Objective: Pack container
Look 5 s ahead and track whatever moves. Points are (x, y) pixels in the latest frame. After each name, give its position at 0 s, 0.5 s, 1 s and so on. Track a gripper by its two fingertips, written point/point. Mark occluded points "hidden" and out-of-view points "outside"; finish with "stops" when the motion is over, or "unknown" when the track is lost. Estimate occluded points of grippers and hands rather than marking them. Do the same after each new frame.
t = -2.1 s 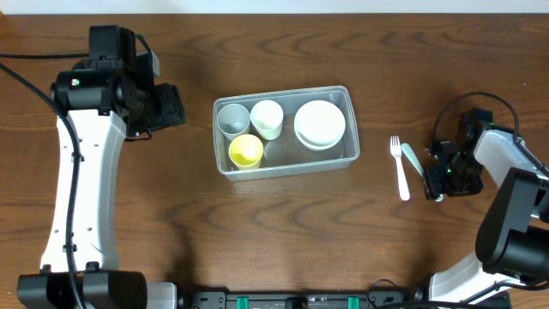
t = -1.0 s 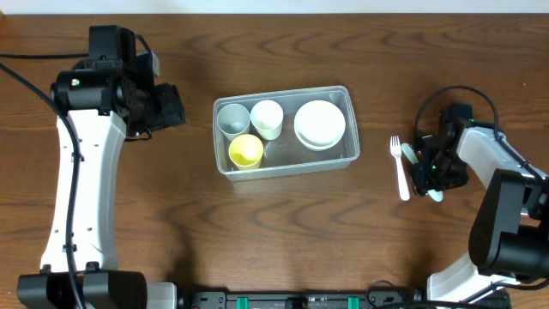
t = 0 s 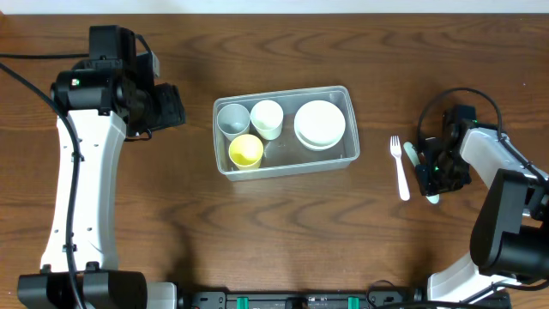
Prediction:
mint green spoon: (421, 173) (420, 121) (353, 103) (293, 122) (294, 147) (300, 161) stops
robot's right gripper: (424, 192)/(436, 189) (426, 164)/(438, 163) (345, 91)/(353, 81) (316, 138)/(318, 127) (316, 152)/(319, 131) (309, 140)/(316, 122) (396, 71)/(439, 67) (390, 143)/(429, 141) (382, 167)/(416, 162) (379, 172)/(413, 164) (389, 167)/(405, 164)

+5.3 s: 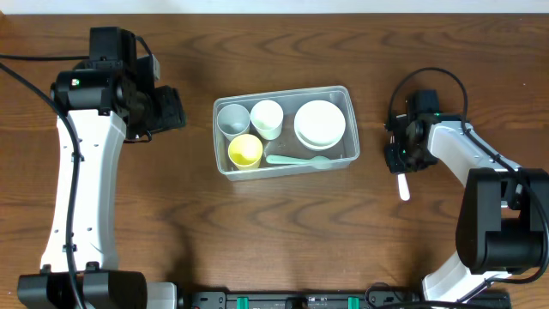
white plastic fork: (399, 168) (401, 156) (406, 129) (366, 138) (327, 148) (304, 154) stops
robot's left gripper: (156, 123)/(183, 116) (156, 123)/(183, 116) (156, 123)/(183, 116) (156, 125)/(183, 118) (156, 126)/(183, 119) (156, 125)/(183, 118) (181, 99)/(226, 101) (173, 106)/(218, 110) (157, 161)/(206, 163) (152, 209)/(200, 211) (152, 210)/(200, 211)
robot's right gripper: (392, 166)/(401, 164) (395, 163)/(397, 162) (403, 115)/(405, 114) (319, 117)/(321, 114) (300, 148)/(304, 134) (301, 130)/(318, 108) (396, 73)/(443, 75) (404, 84)/(451, 89) (427, 135)/(479, 146) (425, 189)/(467, 209) (422, 200)/(463, 222)

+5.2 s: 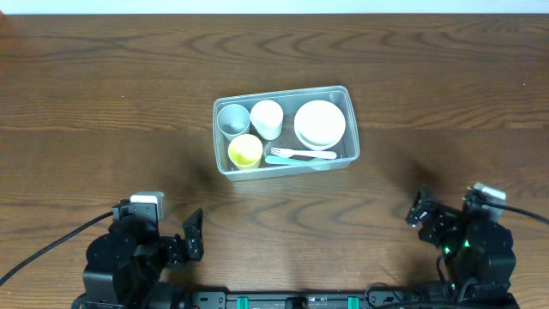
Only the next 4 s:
robot's left gripper: (152, 210)/(200, 211) (152, 210)/(200, 212) (152, 210)/(200, 212) (152, 210)/(200, 211) (141, 211)/(190, 211) (134, 175)/(182, 172) (139, 176)/(185, 173) stops
robot's right gripper: (420, 185)/(465, 199) (413, 163)/(463, 163) (398, 172)/(445, 171) stops

